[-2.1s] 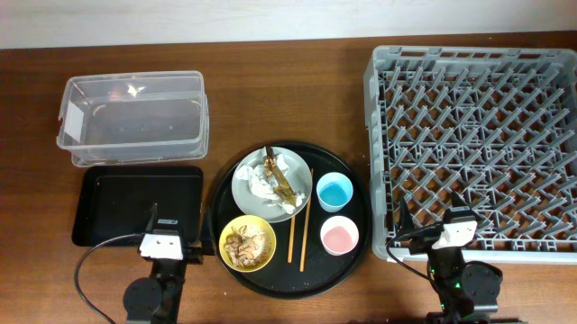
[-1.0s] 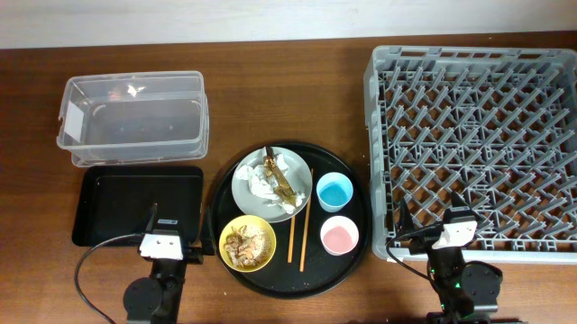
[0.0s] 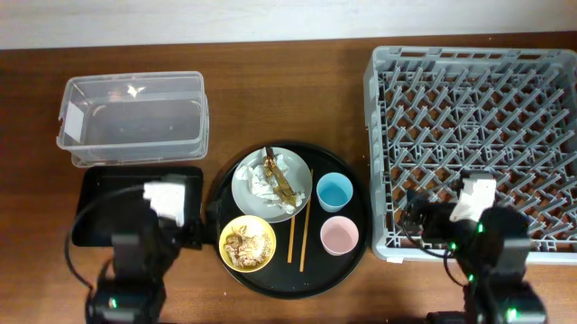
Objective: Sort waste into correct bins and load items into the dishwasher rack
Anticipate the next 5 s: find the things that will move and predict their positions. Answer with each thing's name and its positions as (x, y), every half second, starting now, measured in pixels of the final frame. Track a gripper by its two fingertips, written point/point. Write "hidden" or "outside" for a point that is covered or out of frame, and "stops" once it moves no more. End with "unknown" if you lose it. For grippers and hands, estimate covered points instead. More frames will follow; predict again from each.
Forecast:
gold foil wrapper: (280, 179) (280, 179) (280, 179) (254, 161) (190, 117) (138, 81) hidden (175, 119) stops
large crumpled white napkin: (268, 177) (268, 177) (268, 177) (268, 177) (268, 177) (268, 177) (268, 177) (247, 162) (141, 84) (167, 128) (167, 128)
robot's left gripper: (172, 198)/(218, 203) (179, 190)/(224, 191) (260, 189)/(288, 186) (276, 196)/(293, 195) (272, 168)/(272, 168) (154, 110)/(160, 106) (224, 153)/(246, 150) (259, 190)/(259, 190) (161, 109)/(161, 109) (210, 148)/(233, 144) (281, 211)/(281, 211)
robot's right gripper: (411, 190)/(457, 192) (407, 200)/(453, 204) stops

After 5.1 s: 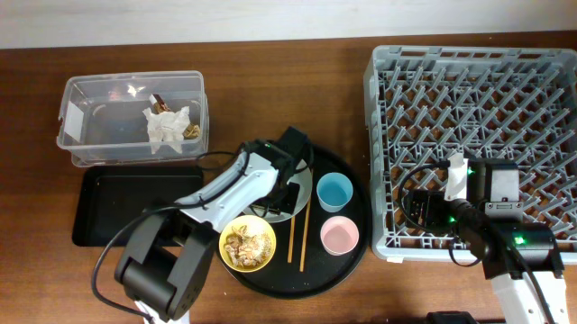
blue cup: (334, 192) (334, 192) (334, 192) (333, 192) (326, 192) (324, 138) (344, 141) (353, 146) (359, 149) (536, 167) (535, 185)
robot's left gripper: (276, 210)/(276, 210) (151, 104)/(159, 101) (155, 122)/(200, 110) (284, 162)/(323, 170) (314, 190)/(314, 190) (298, 126)/(298, 126) (341, 146)/(341, 146) (341, 146)/(342, 146) (247, 143)/(266, 137) (205, 146)/(227, 140) (205, 146)/(227, 140)
robot's right gripper: (407, 201)/(453, 204) (407, 201)/(453, 205) (407, 201)/(453, 205) (407, 201)/(453, 205) (407, 202)/(453, 205) (357, 177)/(384, 169) (350, 163)/(361, 142) (352, 162)/(358, 145) (366, 161)/(380, 157) (534, 168)/(558, 185) (517, 187)/(547, 213)

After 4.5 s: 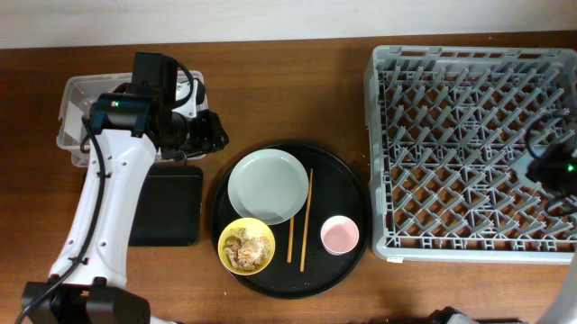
blue cup: (536, 167) (535, 185) (535, 203) hidden hidden hidden hidden hidden (534, 203) stops
pink cup: (339, 235) (339, 235) (339, 235) (333, 185) (326, 123) (342, 123) (339, 125) (427, 144) (514, 165) (505, 176) (501, 181)
robot's left gripper: (205, 146)/(227, 140) (205, 146)/(227, 140) (273, 174)/(299, 177) (323, 227)/(323, 227) (302, 111)/(302, 111) (329, 125)/(329, 125) (330, 127)/(330, 126) (232, 150)/(247, 147) (211, 146)/(227, 144) (208, 153)/(230, 151) (258, 235)/(279, 239)
robot's right gripper: (534, 168)/(558, 185) (517, 187)/(547, 213) (438, 158)/(482, 174) (429, 159)/(473, 173) (381, 143)/(405, 142) (349, 146)/(349, 113) (348, 140)/(348, 120) (418, 135)/(439, 137) (505, 166)/(530, 178) (472, 153)/(508, 175) (411, 157)/(454, 165)

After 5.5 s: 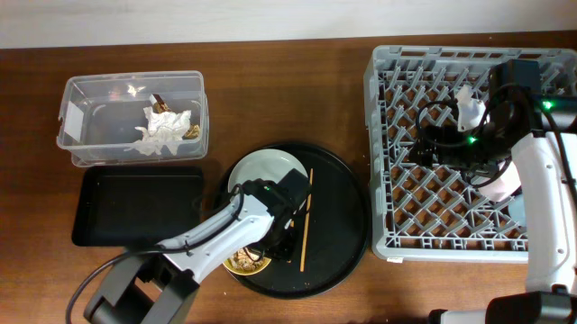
yellow bowl: (246, 246) (245, 240) (184, 188) (171, 183) (166, 176) (160, 167) (177, 167) (235, 162) (278, 179) (281, 179) (296, 170)
rice and food scraps: (246, 249) (245, 244) (182, 192) (165, 188) (161, 198) (158, 207) stops
robot's left gripper: (270, 254)/(279, 257) (271, 254)/(271, 254) (205, 177)/(205, 177) (182, 171)/(182, 171) (166, 173)/(166, 173) (156, 162)/(156, 162) (164, 160)/(164, 160) (261, 165)/(261, 165) (301, 189)/(311, 193) (171, 162)/(218, 157) (149, 168)/(197, 157)
robot's right gripper: (411, 157)/(454, 165) (411, 158)/(454, 166) (411, 158)/(454, 166) (411, 160)/(454, 168) (411, 161)/(454, 168) (411, 161)/(454, 169) (411, 161)/(454, 169) (411, 161)/(454, 169) (411, 161)/(454, 169) (348, 153)/(388, 150) (300, 190)/(300, 190)

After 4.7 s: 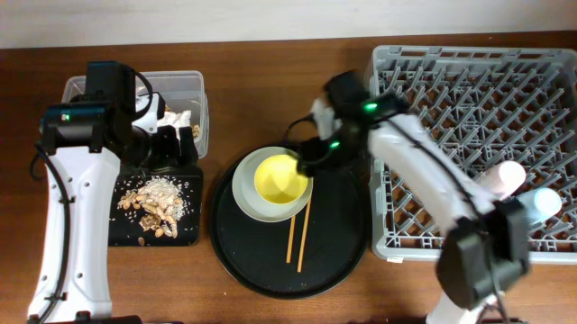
yellow bowl: (281, 179) (307, 164) (525, 73) (572, 103) hidden hidden (512, 118) hidden (512, 118) hidden (512, 118)
grey plate: (272, 184) (273, 184) (273, 184) (273, 184) (273, 184) (272, 191) (270, 198) (403, 83) hidden (472, 103) (472, 103)
wooden chopstick: (306, 221) (306, 221) (306, 221) (306, 221) (306, 221) (310, 221) (314, 221) (320, 221) stops
robot's left gripper: (149, 167)/(197, 156) (149, 168)/(197, 158) (149, 168)/(197, 158) (149, 168)/(197, 158) (149, 169)/(197, 159) (148, 170)/(196, 159) (129, 173)/(178, 159) stops
robot's right gripper: (299, 171)/(329, 166) (331, 167)/(331, 167) outside (573, 113)/(574, 113) (497, 144)/(498, 144) (342, 140)/(376, 142) (308, 198)/(312, 198) (426, 84)/(426, 84) (515, 83)/(516, 83) (465, 95)/(501, 102) (318, 202)/(346, 199)

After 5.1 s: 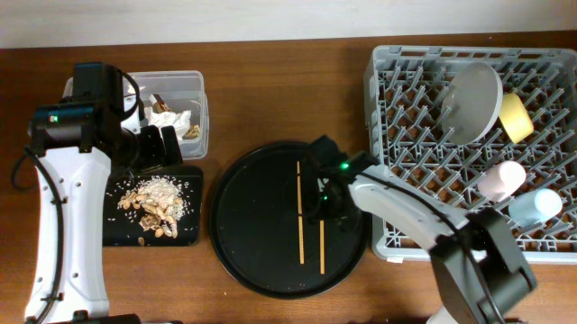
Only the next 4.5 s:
wooden chopstick: (322, 221) (327, 222) (391, 180) (392, 176) (387, 179) stops
wooden chopstick: (300, 212) (299, 212) (299, 212) (299, 212) (298, 212) (355, 174) (392, 157) (391, 162) stops
robot's left gripper: (128, 171)/(178, 157) (128, 171)/(178, 157) (129, 172)/(178, 158) (128, 171)/(178, 157) (129, 171)/(178, 157) (129, 172)/(178, 157) (129, 172)/(178, 157) (164, 179)/(213, 171) (154, 216)/(204, 213) (152, 223)/(203, 220)
robot's right gripper: (312, 215)/(339, 211) (328, 222)/(329, 222) (407, 154)/(408, 154) (375, 148)/(392, 148) (286, 223)/(305, 219) (336, 183)/(336, 183) (388, 165)/(399, 165) (406, 168)/(448, 174) (422, 204)/(472, 205) (423, 206)/(474, 206)

